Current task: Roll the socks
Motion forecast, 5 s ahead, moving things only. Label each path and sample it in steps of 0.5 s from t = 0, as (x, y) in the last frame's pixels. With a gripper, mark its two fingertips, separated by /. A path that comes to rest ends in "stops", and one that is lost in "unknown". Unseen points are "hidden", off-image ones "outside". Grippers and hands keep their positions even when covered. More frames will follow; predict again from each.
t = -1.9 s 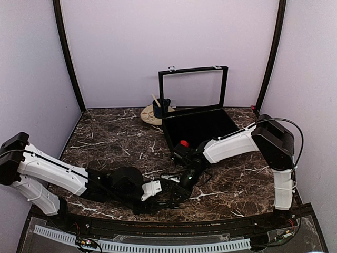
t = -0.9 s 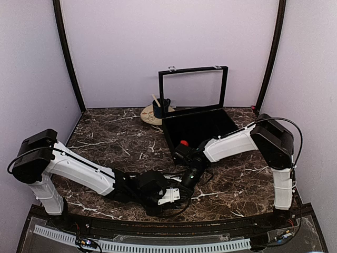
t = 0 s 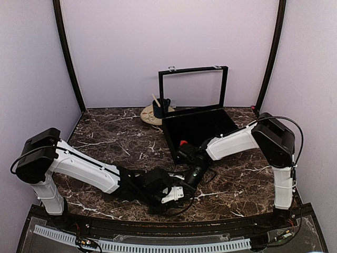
black sock with white stripes: (181, 197) (181, 197) (173, 199) (162, 190) (160, 172) (166, 148) (173, 133) (178, 131) (180, 129) (185, 131) (186, 135)
red rolled sock: (183, 147) (183, 147) (183, 147) (183, 147) (183, 147) (183, 147) (183, 147) (183, 147) (183, 147) (179, 146) (170, 146)
robot's left gripper: (171, 203)/(172, 206) (175, 203)/(175, 205) (167, 202)/(168, 204) (158, 193)/(159, 194) (152, 175)/(153, 176) (158, 149)/(159, 150) (170, 136)/(171, 136) (177, 131)/(178, 131) (179, 130)/(180, 130) (183, 131)/(184, 131) (186, 135)/(187, 135)
robot's right gripper: (175, 205)/(176, 203) (177, 203)/(180, 197) (182, 197)/(189, 189) (188, 194)/(198, 184) (202, 160)/(221, 152) (220, 130)/(229, 129) (233, 130)/(243, 129) (238, 134)/(247, 132) (239, 134)/(243, 133) (238, 135)/(240, 134) (232, 143)/(233, 142)

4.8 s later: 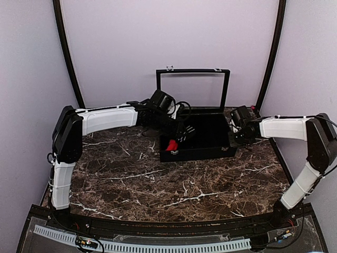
black sock with white stripes: (186, 134) (185, 136) (181, 144) (180, 148) (180, 150) hidden hidden hidden hidden hidden (180, 157)
black box with glass lid: (196, 122) (191, 124) (190, 125) (190, 125) (190, 125) (190, 125) (190, 125) (190, 125) (188, 128) stops
red rolled sock: (172, 145) (164, 147) (163, 148) (162, 148) (162, 148) (162, 148) (162, 148) (162, 148) (161, 153) stops
robot's left gripper: (186, 135)/(187, 135) (185, 137)/(186, 137) (180, 145)/(181, 144) (179, 150)/(180, 149) (181, 152)/(183, 152) (180, 149)/(182, 150) (180, 150)/(181, 151) (181, 152)/(182, 153) (179, 155)/(184, 158) stops
robot's right gripper: (233, 142)/(234, 141) (228, 149)/(229, 149) (227, 151)/(228, 151) stops

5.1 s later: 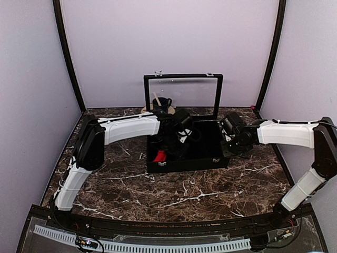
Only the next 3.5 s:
robot's left gripper: (179, 158)/(185, 160) (178, 158)/(185, 160) (178, 155)/(185, 158) (180, 152)/(183, 153) (182, 152)/(185, 153) (181, 158)/(183, 159) (184, 153)/(187, 154) (163, 112)/(170, 113)
robot's right gripper: (226, 152)/(227, 152) (226, 152)/(227, 152) (226, 152)/(227, 152) (226, 152)/(227, 152) (226, 152)/(227, 152) (226, 152)/(227, 152) (226, 152)/(227, 152) (217, 146)/(226, 144)

